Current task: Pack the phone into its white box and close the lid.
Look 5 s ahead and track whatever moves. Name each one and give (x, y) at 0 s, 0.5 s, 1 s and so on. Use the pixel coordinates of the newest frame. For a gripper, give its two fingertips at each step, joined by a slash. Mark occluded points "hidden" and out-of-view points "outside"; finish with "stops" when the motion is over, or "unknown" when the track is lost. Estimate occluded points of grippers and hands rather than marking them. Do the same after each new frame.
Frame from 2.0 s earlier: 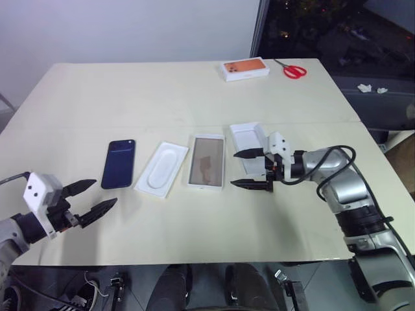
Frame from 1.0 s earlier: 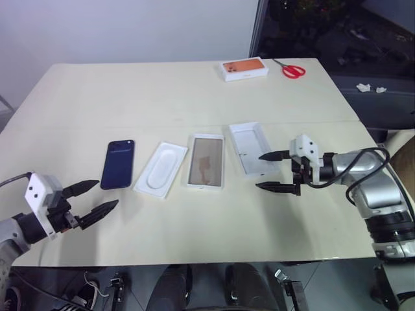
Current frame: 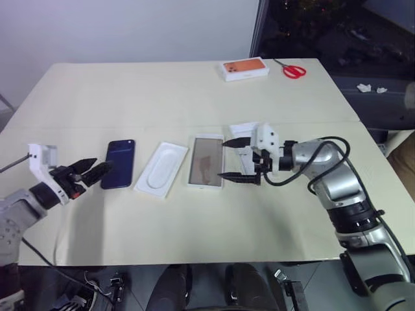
white moulded insert tray: (161, 169) (161, 169) (162, 169) (166, 170) (167, 171) (177, 163) (191, 154) (204, 161) stops
left gripper: (97, 159)/(113, 164) (145, 160)/(150, 159) (153, 166)/(159, 162) (154, 172)/(160, 168) (156, 172)/(160, 169) (166, 164)/(169, 162) (179, 155)/(182, 153) (197, 157)/(200, 155) (168, 150)/(180, 148) (149, 148)/(164, 157) (148, 148)/(164, 157)
right gripper: (222, 144)/(217, 174) (225, 148)/(222, 178) (226, 148)/(222, 178) (225, 148)/(221, 178) (224, 148)/(220, 178) (233, 147)/(229, 177) (244, 146)/(239, 174) (244, 145)/(238, 172) (230, 138)/(220, 163) (202, 160)/(196, 165) (205, 163)/(199, 167)

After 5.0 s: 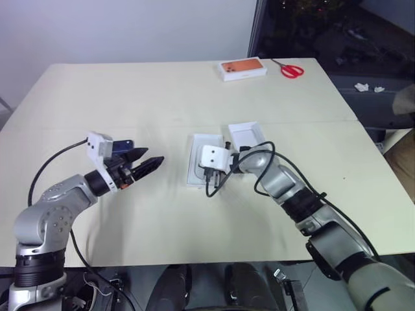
dark blue phone: (118, 164) (118, 164) (118, 164) (118, 164) (118, 164) (118, 164) (114, 165) (116, 166) (125, 166) (136, 167) (139, 170)
left gripper: (148, 148)/(164, 157) (150, 148)/(165, 157) (150, 148)/(166, 157) (143, 154)/(160, 164) (133, 161)/(152, 172) (121, 159)/(139, 171) (104, 162)/(112, 163) (101, 162)/(105, 158) (111, 164)/(115, 160) (124, 166)/(130, 162) (126, 169)/(131, 164)
right gripper: (205, 163)/(199, 167) (200, 161)/(195, 164) (213, 162)/(209, 168) (207, 162)/(202, 174) (200, 161)/(195, 182) (190, 154)/(184, 181) (160, 154)/(149, 170) (145, 163)/(136, 172) (145, 167)/(140, 174) (147, 169)/(143, 176) (148, 169)/(145, 176)

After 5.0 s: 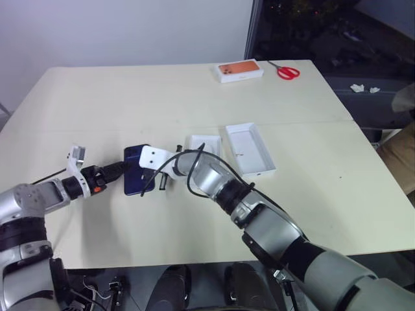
dark blue phone: (139, 170) (139, 169) (138, 170) (135, 169) (135, 172) (135, 175) (134, 178) (132, 176) (130, 174) stops
left gripper: (126, 169)/(131, 164) (128, 168)/(136, 161) (132, 169)/(138, 162) (139, 171)/(144, 166) (139, 175)/(143, 170) (139, 179)/(142, 175) (137, 181)/(141, 177) (133, 179)/(136, 175) (131, 176)/(134, 172) (128, 175)/(132, 171) (127, 177)/(130, 173)
right gripper: (148, 169)/(145, 176) (150, 169)/(147, 176) (150, 170)/(147, 177) (148, 172)/(145, 178) (148, 173)/(145, 179) (148, 174)/(145, 180) (149, 171)/(146, 177) (153, 154)/(150, 157) (162, 137)/(160, 139) (184, 162)/(179, 183) (197, 174)/(193, 196)

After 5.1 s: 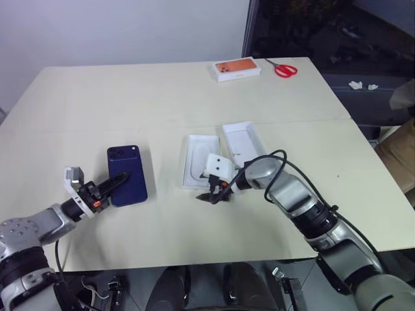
dark blue phone: (127, 176) (130, 176) (131, 178) (136, 176) (153, 173) (178, 173) (189, 172) (195, 175) (192, 175) stops
white moulded insert tray: (200, 161) (202, 162) (197, 164) (188, 175) (189, 176) (191, 175) (195, 175) (195, 176) (192, 177) stops
white box base: (200, 163) (202, 163) (197, 165) (188, 176) (189, 177) (191, 177) (195, 177) (195, 178) (193, 178) stops
left gripper: (126, 178)/(130, 174) (130, 179)/(134, 175) (131, 179)/(134, 176) (135, 179)/(138, 175) (152, 176)/(156, 172) (178, 176)/(181, 172) (188, 176)/(191, 171) (194, 179)/(199, 173) (192, 178)/(199, 169) (183, 177)/(192, 167) (177, 173)/(185, 166)
right gripper: (200, 176)/(195, 198) (198, 179)/(196, 192) (195, 184)/(193, 192) (185, 188)/(183, 201) (189, 162)/(184, 190) (217, 160)/(215, 188) (219, 159)/(215, 187) (217, 158)/(214, 186) (217, 158)/(213, 186) (216, 157)/(212, 185) (215, 156)/(210, 184)

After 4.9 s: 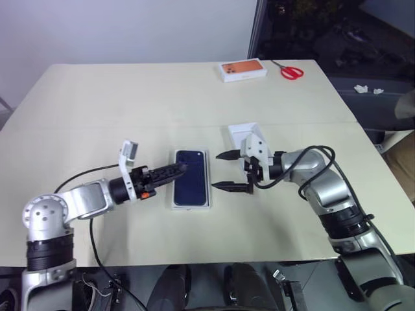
dark blue phone: (191, 178) (191, 178) (191, 178) (194, 177) (197, 177) (198, 178) (198, 178) (198, 178) (207, 180) (215, 183) (217, 184)
white moulded insert tray: (191, 177) (191, 177) (191, 177) (194, 177) (197, 177) (199, 178) (199, 179) (199, 179) (207, 180) (215, 184) (217, 185)
white box base: (191, 178) (191, 178) (191, 178) (194, 178) (197, 178) (199, 179) (200, 179) (200, 179) (207, 181) (216, 184) (217, 186)
left gripper: (180, 174)/(187, 167) (169, 168)/(174, 163) (165, 174)/(168, 171) (173, 182)/(176, 180) (178, 185)/(180, 183) (178, 189)/(180, 187) (167, 186)/(169, 184) (171, 188)/(173, 186) (187, 192)/(189, 190) (187, 191)/(192, 192) (175, 185)/(185, 192)
right gripper: (215, 157)/(211, 185) (212, 153)/(207, 180) (199, 157)/(197, 164) (199, 172)/(197, 174) (200, 175)/(198, 178) (200, 176)/(198, 179) (211, 168)/(209, 170) (219, 173)/(218, 175) (226, 185)/(224, 186) (238, 181)/(235, 190) (246, 171)/(241, 189)

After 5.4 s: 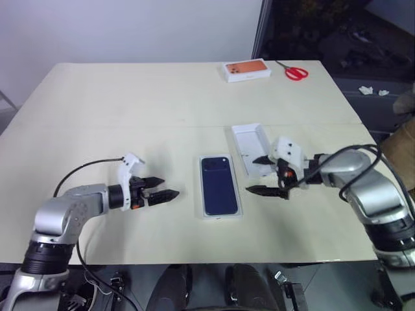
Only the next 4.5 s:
white box lid: (254, 150) (254, 150) (254, 150) (253, 150) (252, 150) (243, 130) (204, 139) (187, 160) (182, 171) (185, 174)
left gripper: (165, 180)/(180, 192) (164, 168)/(178, 184) (165, 167)/(179, 181) (166, 166)/(181, 180) (166, 166)/(181, 180) (165, 165)/(181, 179) (149, 151)/(165, 164) (150, 153)/(165, 167) (162, 165)/(169, 168) (172, 170)/(175, 170)
right gripper: (252, 162)/(245, 189) (243, 148)/(234, 167) (245, 152)/(233, 166) (245, 156)/(232, 166) (242, 160)/(233, 165) (236, 139)/(230, 142) (207, 153)/(202, 150) (192, 176)/(188, 172) (186, 186)/(181, 182) (190, 189)/(184, 185)

